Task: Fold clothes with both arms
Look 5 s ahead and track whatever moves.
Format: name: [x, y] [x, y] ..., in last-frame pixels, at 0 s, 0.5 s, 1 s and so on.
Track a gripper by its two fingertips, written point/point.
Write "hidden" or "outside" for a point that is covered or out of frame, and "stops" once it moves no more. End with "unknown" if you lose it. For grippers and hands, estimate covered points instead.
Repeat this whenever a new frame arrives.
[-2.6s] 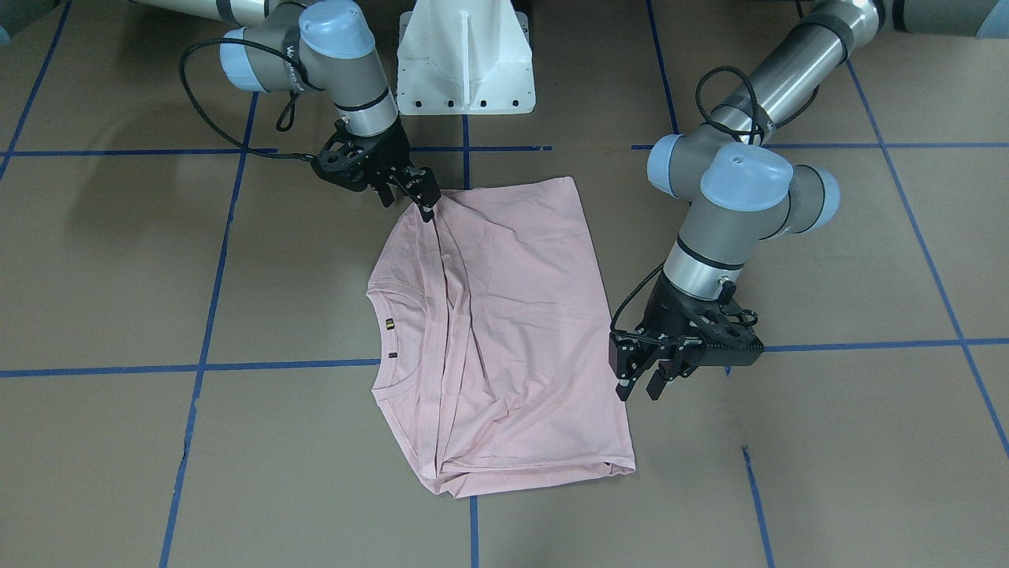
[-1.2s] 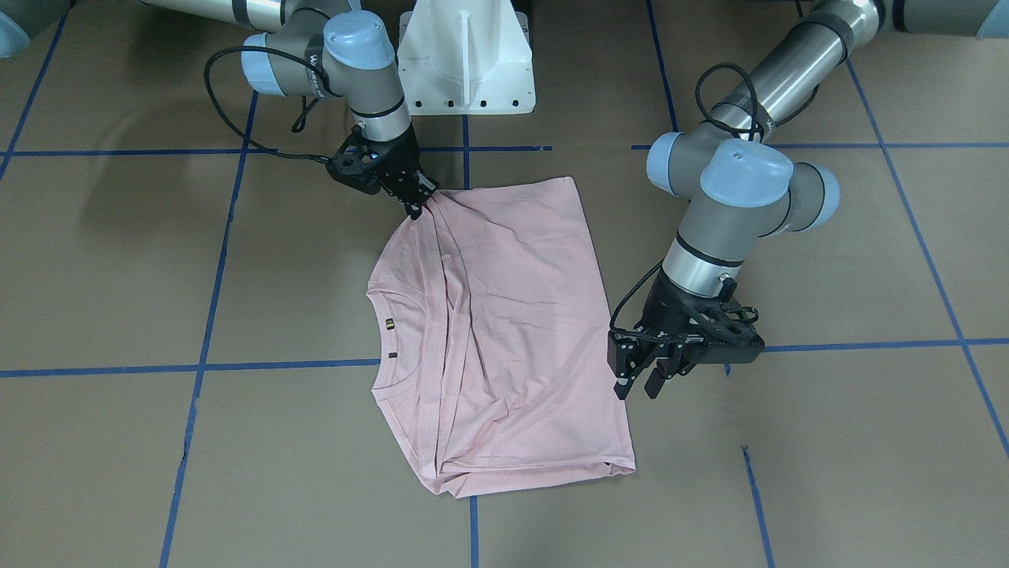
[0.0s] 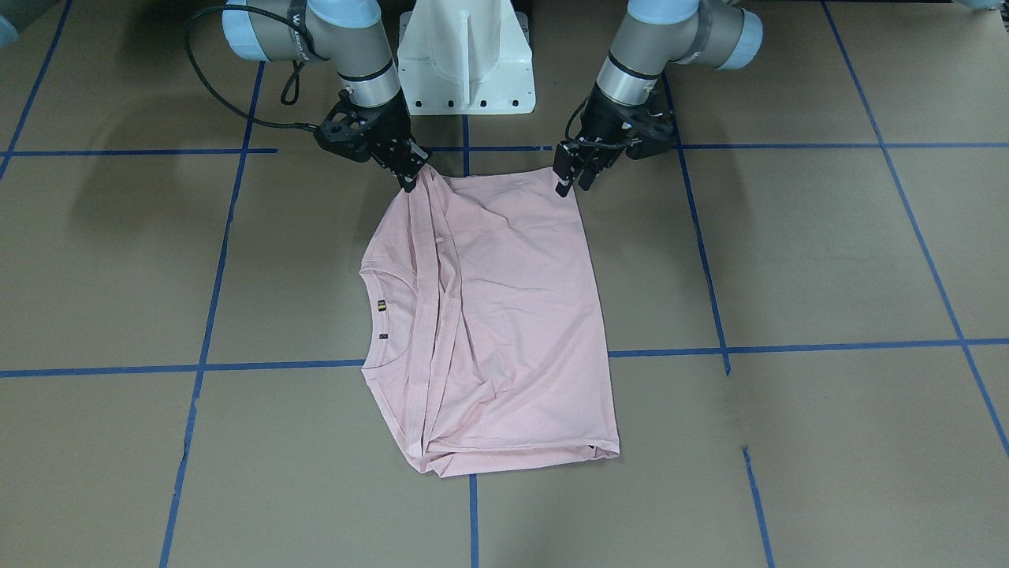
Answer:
pink T-shirt: [489, 323] [487, 321] [485, 319] [483, 315] [478, 308] [469, 303] [455, 302] [451, 314] [449, 326] [447, 334] [446, 336]
robot's left gripper: [580, 186]/[560, 192] [572, 169]/[553, 177] [568, 168]/[552, 175] [558, 171]/[558, 171] [550, 162]/[550, 162] [543, 118]/[542, 118] [537, 186]/[537, 186] [555, 273]/[555, 273] [566, 321]/[565, 321] [629, 399]/[611, 404] [715, 389]/[686, 390]
robot's right gripper: [411, 190]/[410, 190] [411, 189]/[410, 188] [405, 185]/[405, 184] [406, 183]/[405, 183] [396, 176]/[395, 176] [377, 129]/[376, 129] [368, 204]/[367, 204] [376, 288]/[375, 287] [381, 344]/[380, 343] [338, 441]/[312, 427] [187, 479]/[129, 462]

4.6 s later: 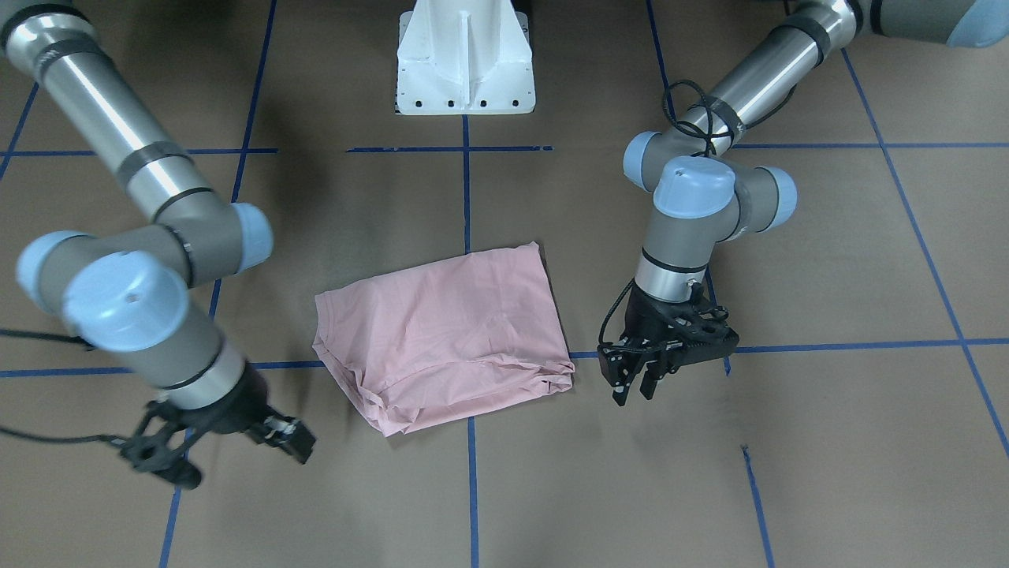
robot's left gripper: [645, 398]/[619, 403] [766, 385]/[734, 383] [997, 337]/[959, 326] outside outside outside outside stops
robot's right gripper: [308, 456]/[272, 440] [118, 481]/[56, 470] outside outside outside outside outside outside outside outside outside

